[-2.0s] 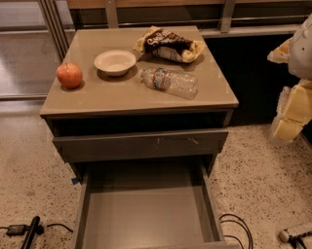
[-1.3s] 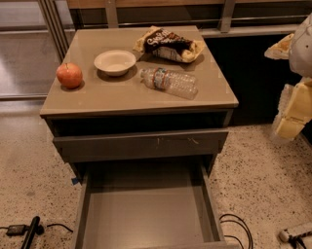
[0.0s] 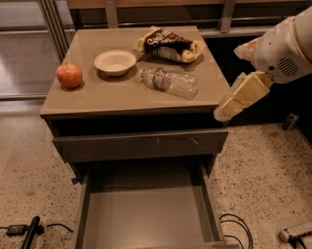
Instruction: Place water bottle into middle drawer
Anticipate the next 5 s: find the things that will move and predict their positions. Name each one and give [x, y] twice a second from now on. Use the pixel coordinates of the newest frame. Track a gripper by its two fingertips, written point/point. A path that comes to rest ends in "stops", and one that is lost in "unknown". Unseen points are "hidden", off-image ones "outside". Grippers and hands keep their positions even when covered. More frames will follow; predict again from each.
robot gripper with yellow fingers: [219, 117]/[235, 52] [210, 115]/[226, 50] [198, 112]/[214, 49] [187, 109]/[202, 50] [180, 107]/[194, 53] [174, 102]/[188, 51] [169, 97]/[183, 49] [163, 98]/[177, 51] [161, 101]/[175, 56] [160, 104]/[173, 61] [158, 102]/[171, 65]

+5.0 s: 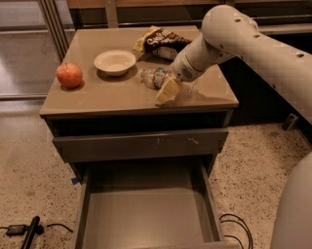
clear plastic water bottle: [170, 83] [166, 84] [165, 84] [165, 83] [167, 79] [173, 73] [183, 68] [189, 70] [192, 72] [188, 81] [174, 108]
robot gripper with yellow fingers: [158, 102]/[171, 65] [158, 96]/[167, 72] [160, 92]/[166, 73] [160, 92]/[166, 73] [162, 88]/[168, 69] [167, 83]/[174, 63] [176, 79]/[184, 56] [182, 83]/[192, 56] [187, 86]/[197, 56] [182, 94]/[193, 65] [169, 122]/[178, 92]

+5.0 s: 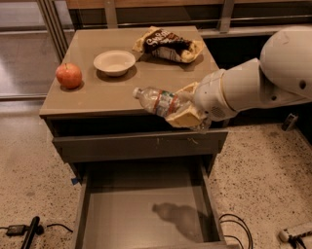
clear plastic water bottle: [174, 108] [162, 145] [153, 169] [147, 180] [147, 178] [147, 184] [150, 195] [151, 205] [152, 210] [153, 213] [153, 214]
robot gripper with yellow fingers: [169, 122]/[178, 92] [158, 158]/[165, 129] [149, 181]/[155, 154] [143, 191]/[148, 166] [142, 190]/[148, 165] [143, 195]/[149, 171] [147, 205]/[153, 182] [147, 215]/[154, 193] [148, 218]/[155, 199] [149, 220]/[155, 202] [148, 221]/[155, 203]

